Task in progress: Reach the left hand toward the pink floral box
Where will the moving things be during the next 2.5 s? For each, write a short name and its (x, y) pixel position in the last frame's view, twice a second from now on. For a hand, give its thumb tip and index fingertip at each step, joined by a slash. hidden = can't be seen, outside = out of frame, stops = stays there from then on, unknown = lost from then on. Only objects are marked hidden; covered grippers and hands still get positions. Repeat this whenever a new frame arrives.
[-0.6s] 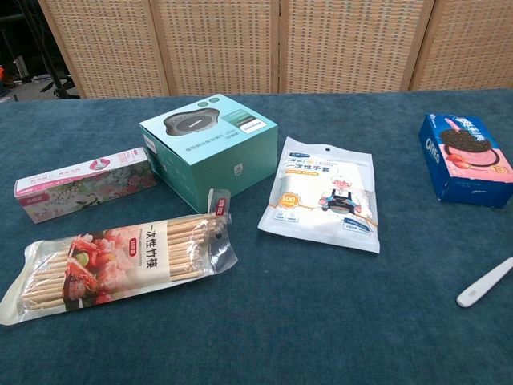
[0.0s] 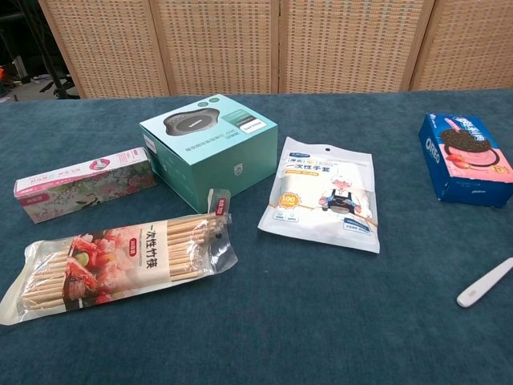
left robot hand: outside outside (0, 146)/(16, 92) (14, 155)/(104, 105) (75, 151)/(148, 118) (99, 154)/(159, 128)

